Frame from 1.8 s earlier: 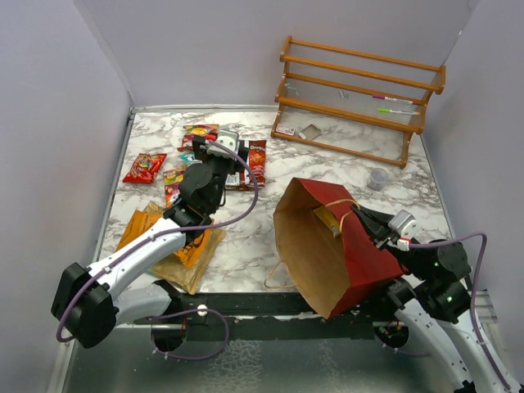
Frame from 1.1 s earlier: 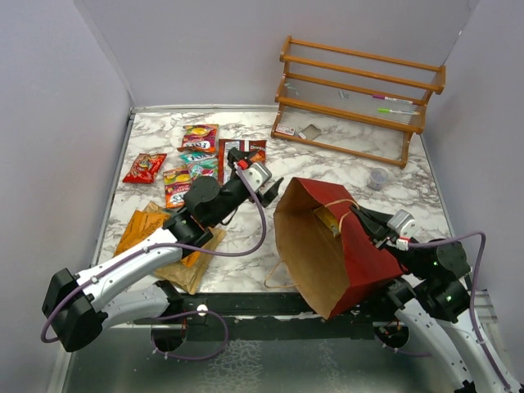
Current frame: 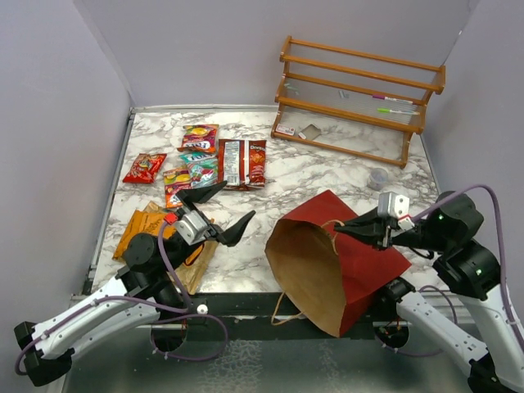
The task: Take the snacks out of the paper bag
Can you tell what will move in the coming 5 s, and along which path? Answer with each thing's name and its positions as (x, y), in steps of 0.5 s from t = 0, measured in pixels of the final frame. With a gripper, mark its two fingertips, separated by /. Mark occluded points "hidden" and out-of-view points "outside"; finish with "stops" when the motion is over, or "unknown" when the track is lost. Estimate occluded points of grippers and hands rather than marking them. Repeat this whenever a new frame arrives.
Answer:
red paper bag: (334, 263) (336, 260) (303, 232) (304, 237) (334, 218) (352, 211) (336, 229) (331, 231) (332, 229) (333, 231) (333, 237)
small yellow snack packet: hidden (327, 227) (314, 211) (312, 213) (325, 206) hidden hidden hidden hidden hidden hidden
robot's left gripper: (230, 182)/(255, 210) (225, 182)/(251, 209) (231, 184)/(256, 210) (239, 189)/(263, 215) (237, 185)/(262, 209) (227, 183)/(254, 208) (244, 193)/(266, 221) (268, 211)/(280, 242) (303, 243)/(305, 272) (324, 210)/(325, 230) (336, 201)/(337, 220)
robot's right gripper: (334, 226)/(334, 225) (350, 211)/(351, 210) (328, 179)/(328, 178) (313, 199)/(314, 199) (368, 156)/(369, 155) (367, 145)/(368, 144) (310, 217)/(310, 216) (323, 210)/(323, 210) (326, 203)/(326, 202) (327, 201)/(327, 201) (330, 198)/(330, 198)

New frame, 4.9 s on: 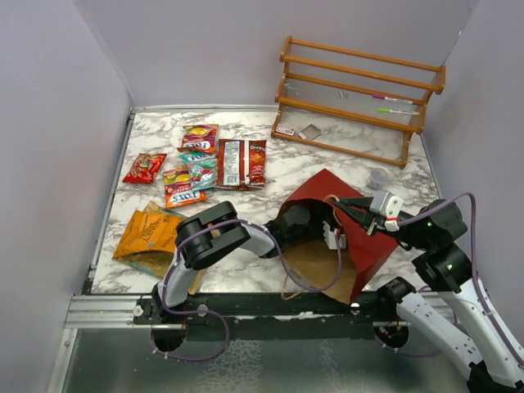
red paper bag: (334, 237) (331, 236) (328, 235) (326, 233) (331, 226) (336, 221) (336, 222) (331, 224) (315, 203) (316, 187) (326, 184)
small yellow snack packet: hidden hidden hidden hidden (289, 205) (233, 188) hidden (219, 204) stops
robot's left gripper: (336, 202)/(337, 220) (333, 201)/(333, 222) (324, 202)/(324, 210) (336, 206)/(337, 210) (315, 219)/(316, 225) (243, 171)/(247, 174) (220, 176)/(223, 178) (221, 185)/(227, 189) (212, 175)/(231, 183) (211, 172)/(231, 181) (209, 170)/(230, 179)
robot's right gripper: (329, 198)/(330, 198) (330, 198)/(330, 198) (329, 198)/(329, 198) (329, 196)/(329, 195) (338, 185)/(338, 184) (339, 183)/(339, 183) (337, 185)/(337, 185) (336, 182)/(337, 182) (346, 148)/(347, 148) (365, 152)/(366, 152) (386, 157)/(387, 157)

